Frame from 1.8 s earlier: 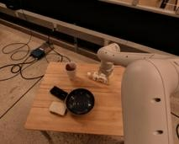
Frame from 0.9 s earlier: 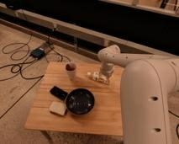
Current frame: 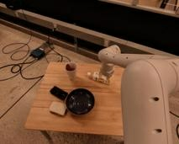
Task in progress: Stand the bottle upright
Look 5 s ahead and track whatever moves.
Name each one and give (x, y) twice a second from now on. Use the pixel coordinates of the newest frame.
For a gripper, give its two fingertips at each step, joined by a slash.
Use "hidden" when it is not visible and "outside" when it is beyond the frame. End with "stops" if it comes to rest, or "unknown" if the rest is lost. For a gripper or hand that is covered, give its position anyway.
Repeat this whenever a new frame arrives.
clear plastic bottle with white label: (101, 78) (101, 78) (101, 78) (101, 78) (101, 77) (101, 75) (100, 74) stops
robot's right gripper: (101, 78)/(111, 86) (103, 82)/(115, 89) (104, 84)/(117, 90) (105, 84)/(118, 89) (107, 82)/(120, 87) (107, 78)/(119, 83) (107, 75)/(119, 80) (104, 71)/(115, 75) (99, 70)/(111, 74) (95, 71)/(107, 75) (92, 73)/(104, 77)

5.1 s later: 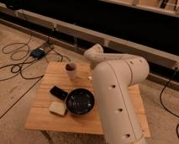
clear plastic bottle with white label: (100, 73) hidden hidden hidden hidden hidden (108, 67) (110, 68) (110, 69) (109, 69) (107, 67)
robot's right gripper: (92, 73)/(103, 77) (93, 72)/(104, 76) (96, 74)/(102, 76) (100, 75)/(100, 76) (100, 73)/(101, 73) (102, 70)/(103, 70) (107, 69)/(107, 70) (110, 70)/(110, 71) (110, 72)/(110, 73) (110, 72)/(110, 73) (107, 69)/(107, 70)

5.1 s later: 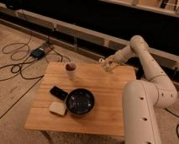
clear plastic bottle with white label: (107, 67) (106, 66) (106, 66) (106, 68) (107, 69) (107, 69) (107, 69) (109, 69) (110, 69) stops
robot's right gripper: (107, 69)/(107, 70) (106, 69)/(107, 70) (106, 69)/(106, 70) (106, 70)/(107, 71) (107, 71)/(107, 72) (107, 71)/(107, 72) (107, 71)/(107, 72) (108, 71)/(109, 72) stops

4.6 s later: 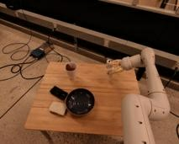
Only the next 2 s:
clear plastic bottle with white label: (110, 69) (110, 69) (111, 69) (110, 71) (109, 73)

